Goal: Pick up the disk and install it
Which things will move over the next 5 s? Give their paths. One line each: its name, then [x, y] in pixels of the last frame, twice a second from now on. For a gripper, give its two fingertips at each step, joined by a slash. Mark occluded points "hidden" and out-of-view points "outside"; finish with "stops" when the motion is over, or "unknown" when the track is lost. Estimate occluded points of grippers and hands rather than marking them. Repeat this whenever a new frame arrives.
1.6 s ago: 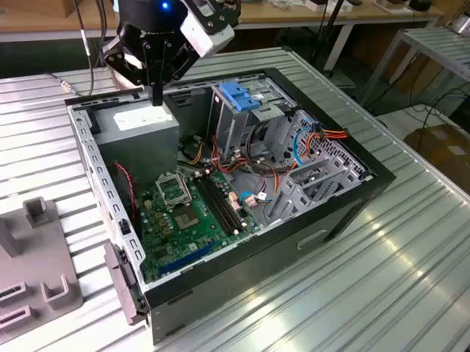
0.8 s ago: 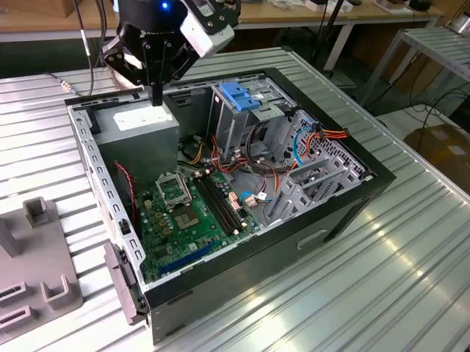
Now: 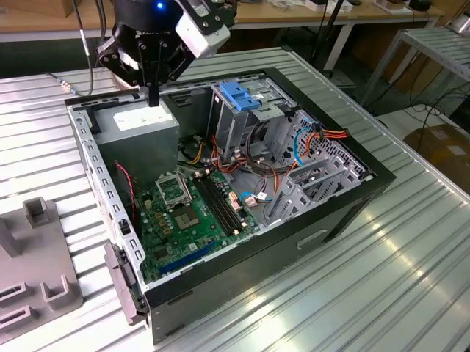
gripper: [154, 106]/[154, 106] [151, 106]/[151, 106] [149, 107]/[148, 107] [146, 107]/[145, 107] [143, 108]/[142, 108] [141, 108]/[140, 108] [138, 109]/[138, 109] [136, 109]/[135, 109] [133, 110]/[133, 110] [131, 110]/[130, 110] [128, 111]/[128, 111]

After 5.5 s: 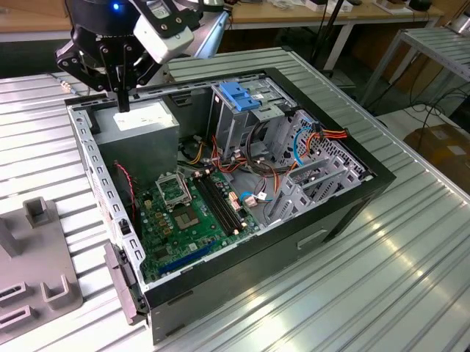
gripper: [125, 111]/[125, 111] [123, 112]/[122, 112] [120, 112]/[119, 113] [117, 113]/[116, 113] [114, 114]/[114, 114] [112, 114]/[111, 114] [108, 115]/[108, 115] [105, 115]/[105, 115] [100, 116]/[100, 116] [98, 117]/[97, 117] [93, 118]/[92, 118]

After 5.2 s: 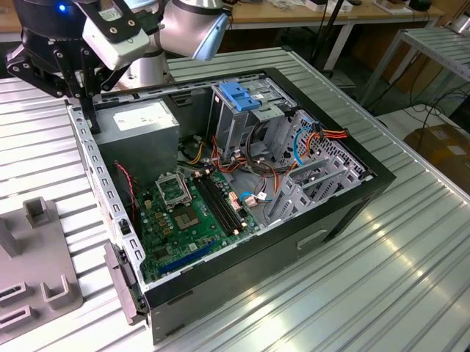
gripper: [91, 118]/[91, 118] [88, 119]/[87, 119] [83, 120]/[82, 120] [80, 121]/[79, 121] [75, 122]/[75, 122] [71, 123]/[71, 123] [65, 124]/[65, 124] [58, 125]/[57, 125] [52, 127]/[51, 127] [46, 128]/[45, 128] [40, 129]/[40, 129]

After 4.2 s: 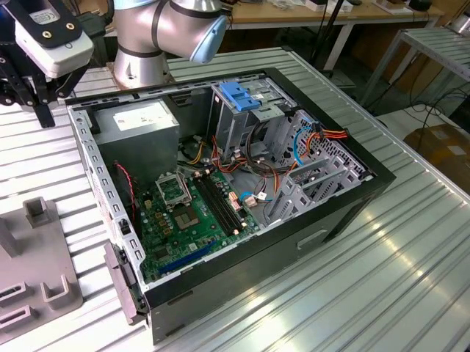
gripper: [50, 127]/[49, 127] [44, 128]/[43, 128] [37, 130]/[37, 130] [29, 131]/[29, 131] [19, 133]/[19, 133] [4, 136]/[4, 136] outside outside outside outside outside

